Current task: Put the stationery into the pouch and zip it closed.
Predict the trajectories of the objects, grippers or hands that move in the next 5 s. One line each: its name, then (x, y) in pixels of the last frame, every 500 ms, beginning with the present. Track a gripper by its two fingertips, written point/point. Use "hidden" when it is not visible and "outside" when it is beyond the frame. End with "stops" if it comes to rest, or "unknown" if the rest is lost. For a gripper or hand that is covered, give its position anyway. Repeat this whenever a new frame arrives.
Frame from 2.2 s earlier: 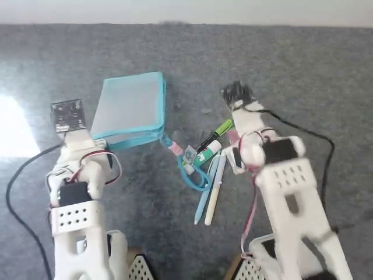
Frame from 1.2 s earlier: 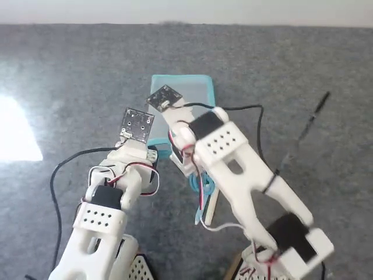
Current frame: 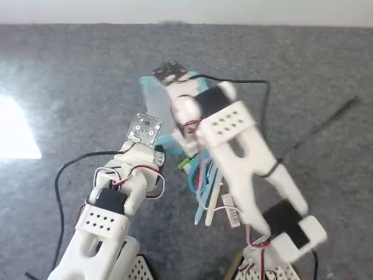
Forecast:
blue-trimmed mesh zipper pouch: (178, 113) (187, 117) (187, 117) (187, 117) (187, 117) (187, 117) (187, 117) (187, 117) (187, 117) (189, 117) (193, 118)
small pink eraser: (231, 211) (231, 211) (232, 211) (237, 204) (252, 175) (259, 159) (257, 159) hidden hidden (240, 162) (193, 172)
right gripper: (183, 131)/(192, 125) (217, 183)/(231, 176) (218, 198)/(232, 191) (226, 197)/(240, 190) (241, 169)/(256, 163) (248, 156)/(263, 151) (248, 160)/(262, 155) (250, 160)/(262, 155) (253, 160)/(262, 156) (238, 170)/(247, 166) (192, 177)/(200, 171)

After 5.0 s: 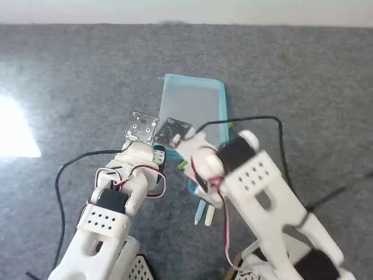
blue-trimmed mesh zipper pouch: (193, 118) (193, 118) (192, 117) (188, 113) (183, 112) (177, 111) (171, 110) stops
small pink eraser: (193, 172) hidden hidden hidden hidden (158, 89) (155, 88) stops
cream and lilac pen: (216, 188) (216, 188) (216, 188) (216, 188) (216, 188) (216, 188) (216, 188) (217, 189) (227, 183) (228, 167) (198, 162)
green and white glue stick: (202, 157) (202, 157) (202, 157) (202, 157) (202, 157) (202, 157) (202, 157) (202, 157) (199, 155) (195, 152) (195, 152)
green and black marker: (205, 144) (205, 144) (205, 144) (205, 144) (205, 144) (205, 144) (205, 144) (205, 144) (202, 142) (198, 138) (198, 138)
left gripper: (153, 144)/(157, 145) (153, 144)/(157, 145) (154, 144)/(158, 145) (156, 143)/(160, 144) (152, 141)/(156, 142) (144, 138)/(148, 139) (132, 135)/(136, 135) (125, 132)/(129, 133) (125, 132)/(129, 133) (127, 133)/(131, 133) (130, 133)/(134, 134)
right gripper: (192, 177)/(200, 171) (188, 163)/(196, 158) (184, 146)/(192, 142) (181, 125)/(190, 120) (188, 126)/(199, 120) (195, 138)/(207, 132) (202, 167)/(216, 163) (209, 189)/(222, 185) (223, 187)/(231, 184) (226, 170)/(231, 167) (195, 164)/(201, 160)

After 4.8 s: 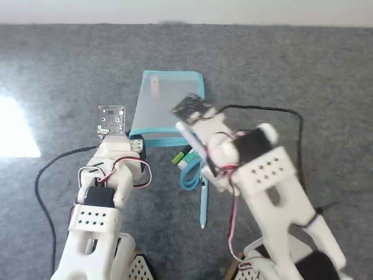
cream and lilac pen: (207, 159) (195, 168) (197, 173) (191, 161) (179, 141) (167, 119) (164, 115) stops
light blue pen: (205, 191) (205, 191) (205, 191) (205, 191) (205, 191) (205, 191) (205, 191) (205, 191) (209, 188) (229, 177) (230, 163)
right gripper: (206, 163)/(212, 159) (193, 170)/(199, 166) (194, 175)/(199, 170) (187, 159)/(194, 154) (175, 132)/(183, 126) (186, 158)/(197, 152) (195, 198)/(208, 192) (197, 197)/(209, 194) (205, 193)/(212, 191) (227, 181)/(233, 178) (230, 168)/(235, 164)

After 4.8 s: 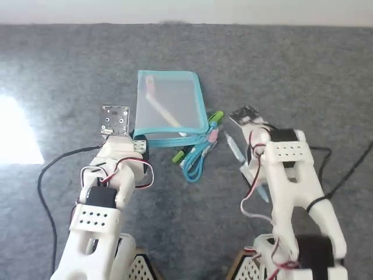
blue-trimmed mesh zipper pouch: (170, 109) (170, 109) (170, 109) (169, 108) (167, 105) (161, 104) (149, 92) (149, 89) (139, 83) (129, 86) (117, 93)
small pink eraser: (150, 86) (150, 86) (150, 86) (149, 86) (145, 86) (137, 87) hidden (122, 78) hidden hidden hidden
cream and lilac pen: (166, 115) (166, 115) (166, 115) (166, 114) (163, 111) (158, 107) (152, 94) (152, 90) (141, 87) (131, 92) (119, 98)
light blue pen: (247, 167) (206, 157) (200, 159) (188, 145) (175, 120) (171, 119) (157, 98) (153, 103) (144, 94) (135, 97) (123, 104)
left gripper: (133, 133)/(137, 134) (133, 133)/(137, 134) (133, 133)/(137, 134) (133, 133)/(137, 134) (132, 132)/(136, 134) (127, 124)/(131, 125) (109, 96)/(114, 95) (121, 114)/(125, 113) (108, 103)/(112, 102) (99, 107)/(103, 105) (89, 116)/(93, 114)
right gripper: (245, 170)/(251, 167) (207, 164)/(213, 159) (199, 163)/(205, 159) (186, 147)/(192, 142) (173, 122)/(183, 116) (180, 130)/(192, 123) (218, 159)/(230, 151) (219, 164)/(231, 156) (219, 164)/(231, 156) (210, 164)/(223, 158) (190, 155)/(204, 152)

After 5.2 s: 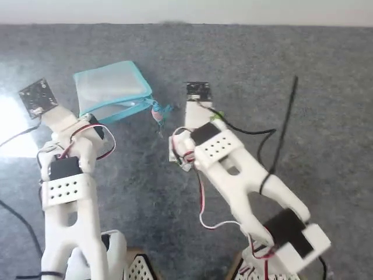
blue-trimmed mesh zipper pouch: (112, 92) (112, 92) (112, 92) (119, 93) (153, 98) (182, 102) (186, 103) (183, 103) (173, 100) (177, 100) (145, 77)
small pink eraser: hidden hidden hidden hidden hidden (153, 82) (160, 81) (156, 82) (144, 83) (152, 79) hidden
cream and lilac pen: (113, 97) (113, 97) (113, 97) (120, 98) (152, 101) (179, 104) (182, 104) (179, 103) (170, 101) (173, 100) (144, 80)
light blue pen: (118, 103) (118, 103) (118, 103) (124, 104) (155, 109) (181, 113) (184, 113) (182, 112) (174, 109) (174, 108) (146, 84)
green and white glue stick: (196, 152) (200, 152) (217, 150) (221, 145) (208, 149) (198, 151) (198, 146) (194, 132) hidden (170, 115) (138, 85)
left gripper: (83, 116)/(87, 114) (83, 116)/(87, 114) (83, 116)/(87, 114) (90, 117)/(94, 115) (126, 123)/(130, 122) (155, 127)/(159, 128) (159, 128)/(163, 129) (158, 128)/(162, 129) (154, 125)/(159, 126) (143, 120)/(147, 121) (106, 86)/(110, 85)
right gripper: (182, 148)/(198, 148) (192, 148)/(205, 149) (211, 150)/(222, 146) (216, 147)/(226, 143) (205, 152)/(214, 147) (196, 156)/(205, 149) (195, 150)/(203, 143) (187, 132)/(196, 126) (178, 119)/(189, 111) (191, 116)/(204, 108) (205, 144)/(218, 137)

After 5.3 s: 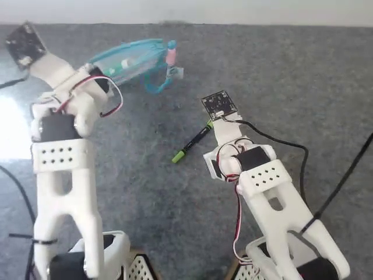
blue-trimmed mesh zipper pouch: (125, 63) (132, 85) (132, 85) (132, 85) (132, 85) (134, 85) (141, 87) (154, 92) (164, 97) (163, 102) (163, 108)
small pink eraser: hidden (104, 75) (104, 75) (104, 75) (104, 75) (105, 74) (112, 74) (127, 74) (139, 74) hidden hidden
cream and lilac pen: (128, 68) (136, 87) (136, 87) (136, 87) (136, 87) (137, 87) (143, 89) (154, 93) (163, 96) hidden hidden
light blue pen: (129, 70) (137, 96) (137, 96) (137, 96) (137, 96) (139, 96) (145, 97) (155, 101) (164, 105) (163, 109) (162, 113)
green and white glue stick: (118, 68) (121, 92) (121, 92) (121, 92) (121, 92) (122, 92) (129, 93) (142, 97) (152, 101) (148, 105) (144, 109)
green and black marker: (198, 137) (198, 137) (198, 137) (202, 137) (205, 137) (199, 145) (192, 150) (189, 140) (185, 130) (175, 127) (165, 123)
left gripper: (84, 66)/(88, 64) (110, 107)/(114, 106) (108, 106)/(112, 104) (108, 106)/(112, 104) (108, 106)/(112, 104) (112, 108)/(116, 106) (120, 111)/(124, 110) (128, 114)/(132, 113) (134, 115)/(138, 115) (128, 113)/(133, 113) (123, 112)/(128, 112)
right gripper: (213, 161)/(226, 155) (199, 159)/(213, 153) (174, 149)/(190, 149) (187, 142)/(200, 143) (198, 138)/(208, 138) (200, 151)/(206, 148) (195, 159)/(200, 154) (190, 146)/(196, 141) (188, 134)/(194, 129) (195, 123)/(204, 117) (202, 112)/(214, 104)

